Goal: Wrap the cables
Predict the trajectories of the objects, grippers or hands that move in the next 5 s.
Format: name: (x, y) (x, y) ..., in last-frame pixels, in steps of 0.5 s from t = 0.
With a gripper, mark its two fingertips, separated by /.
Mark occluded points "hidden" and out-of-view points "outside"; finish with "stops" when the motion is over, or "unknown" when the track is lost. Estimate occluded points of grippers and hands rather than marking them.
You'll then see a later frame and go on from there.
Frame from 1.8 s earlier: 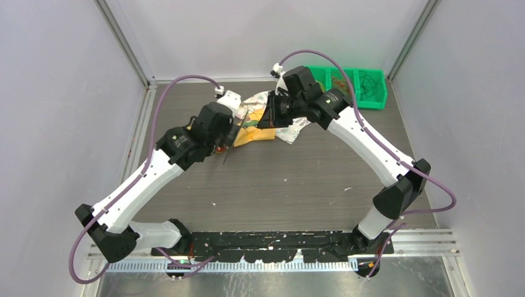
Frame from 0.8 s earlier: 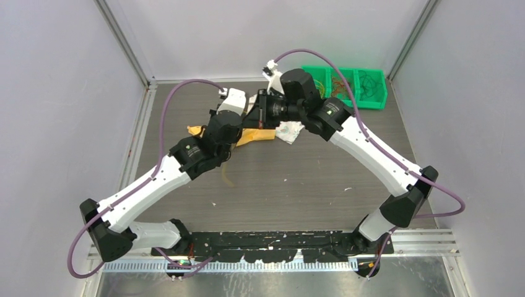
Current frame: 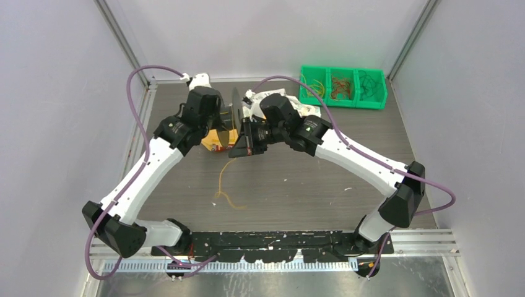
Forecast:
dark grey spool: (228, 114) (230, 106) (236, 102) (238, 90) (241, 85) (243, 81) stops
yellow cable: (227, 159) (231, 153) (235, 150) (236, 123) (239, 118) (243, 121) stops
robot's left gripper: (215, 115)/(216, 115) (215, 110)/(216, 109) (216, 106)/(216, 105) (211, 95)/(211, 94) (217, 90)/(217, 90) (216, 87)/(216, 87) stops
robot's right gripper: (231, 156)/(231, 156) (231, 160)/(232, 160) (239, 156)/(240, 156) (251, 150)/(253, 150) (252, 151)/(261, 150) (265, 150)/(281, 148) (270, 153)/(284, 156) (259, 169)/(280, 165) (250, 168)/(272, 161) (257, 166)/(261, 164) (278, 155)/(278, 155)

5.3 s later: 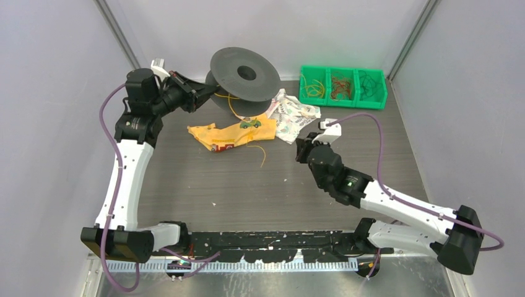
dark grey spool: (244, 81) (242, 81) (241, 81) (241, 81) (243, 83) (244, 100) (244, 125) (248, 148) (261, 171) (262, 165) (266, 151)
yellow cable: (242, 129) (241, 128) (242, 125) (241, 121) (244, 119) (262, 117) (283, 117) (286, 125) (295, 136) (293, 131) (282, 129)
robot's left gripper: (216, 88)/(217, 88) (215, 88)/(215, 88) (214, 88)/(215, 88) (214, 88)/(215, 87) (215, 88)/(215, 88) (220, 103)/(220, 103) (218, 119)/(218, 119) (223, 140)/(223, 140) (242, 160)/(243, 161) (250, 159)/(250, 159) (259, 142)/(259, 142)
robot's right gripper: (298, 140)/(298, 140) (269, 162)/(285, 157) (253, 168)/(271, 162) (255, 162)/(264, 159) (274, 150)/(274, 150) (328, 115)/(328, 115) (357, 108)/(357, 108) (355, 98)/(355, 98) (350, 69)/(350, 69) (329, 58)/(329, 58) (295, 71)/(296, 71)

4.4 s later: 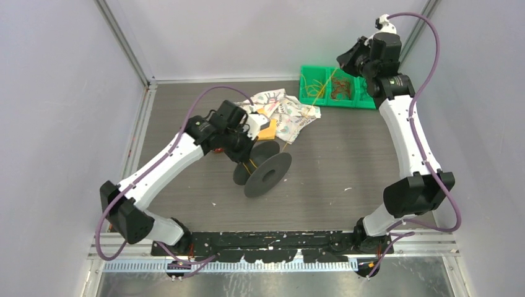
dark grey spool: (262, 168) (265, 154) (269, 140) (265, 128) (256, 118) (247, 109) (243, 97) (244, 86) (249, 82) (257, 83) (266, 95)
yellow cable: (295, 131) (284, 130) (273, 128) (263, 125) (254, 122) (246, 119) (240, 114) (241, 105) (247, 104) (258, 106) (268, 116)
robot's left gripper: (248, 159)/(248, 160) (256, 145)/(257, 146) (259, 138)/(259, 138) (252, 125)/(252, 125) (245, 119)/(245, 119) (237, 113)/(237, 113) (227, 98)/(228, 98) (226, 95)/(227, 94) (228, 92)/(229, 92) (234, 94)/(234, 94) (239, 102)/(240, 102)
robot's right gripper: (338, 59)/(338, 59) (300, 68)/(300, 68) (280, 81)/(280, 81) (282, 85)/(282, 85) (256, 115)/(256, 115) (240, 145)/(240, 145) (253, 153)/(253, 153) (274, 135)/(274, 135) (288, 126)/(288, 126) (298, 117)/(298, 117) (308, 110)/(309, 110)

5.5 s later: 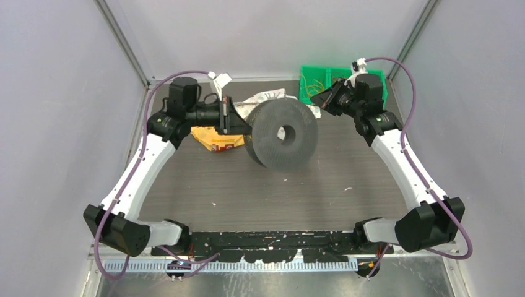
dark grey spool: (281, 135) (279, 149) (277, 153) (274, 150) (271, 150) (269, 151) (268, 147) (269, 146) (270, 148) (267, 149) (264, 150)
yellow cable: (271, 129) (265, 141) (268, 145) (266, 147) stops
robot's left gripper: (254, 131)/(254, 131) (261, 144)/(261, 145) (258, 144)/(258, 145) (257, 144)/(258, 144) (255, 145)/(255, 144) (254, 148)/(254, 147) (254, 142)/(255, 142) (254, 142)/(254, 142) (256, 144)/(257, 143) (255, 147)/(256, 146) (256, 142)/(256, 142)
robot's right gripper: (313, 99)/(313, 99) (301, 102)/(301, 102) (274, 123)/(274, 123) (267, 125)/(267, 125) (264, 119)/(264, 119) (261, 125)/(261, 125) (258, 130)/(258, 130) (258, 132)/(258, 132) (262, 144)/(262, 144) stops

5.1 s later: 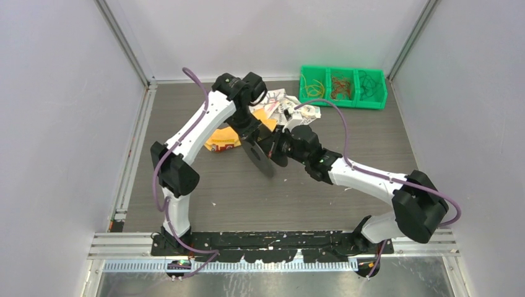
dark grey spool: (263, 150) (261, 152) (262, 157) (263, 156) (269, 153) (273, 152) (250, 166) (251, 172) stops
yellow cable: (267, 150) (266, 152) (266, 155) (267, 155) (275, 155) (284, 156) (279, 160) hidden hidden hidden hidden
robot's left gripper: (253, 144)/(254, 143) (252, 146)/(252, 145) (251, 151)/(259, 145) (250, 150)/(261, 143) (254, 144)/(267, 136) (256, 141)/(269, 133) (255, 144)/(267, 136) (233, 154)/(245, 148) (221, 162)/(232, 158) (221, 176)/(231, 172) (228, 186)/(238, 181)
robot's right gripper: (257, 145)/(257, 145) (255, 146)/(255, 146) (255, 151)/(255, 151) (258, 149)/(258, 149) (269, 147)/(269, 147) (279, 147)/(279, 147) (284, 156)/(284, 156) (281, 158)/(281, 158) (282, 162)/(282, 162) (279, 174)/(279, 174) (269, 177)/(269, 177)

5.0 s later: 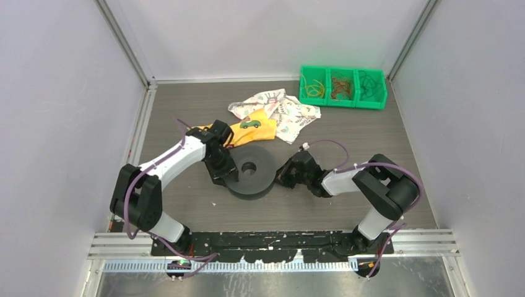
robot's left gripper: (227, 186)/(237, 180) (241, 188)/(251, 183) (213, 163)/(224, 157) (215, 168)/(228, 162) (224, 172)/(235, 168) (232, 181)/(242, 177) (234, 182)/(243, 178) (234, 180)/(243, 176) (214, 149)/(229, 144) (189, 157)/(214, 153) unknown
robot's right gripper: (269, 177)/(269, 177) (270, 167)/(270, 167) (270, 168)/(270, 168) (270, 169)/(270, 169) (270, 169)/(270, 169) (270, 170)/(270, 170) (269, 168)/(271, 170) (284, 159)/(286, 162) (329, 130)/(352, 140) (347, 138)/(372, 147) unknown

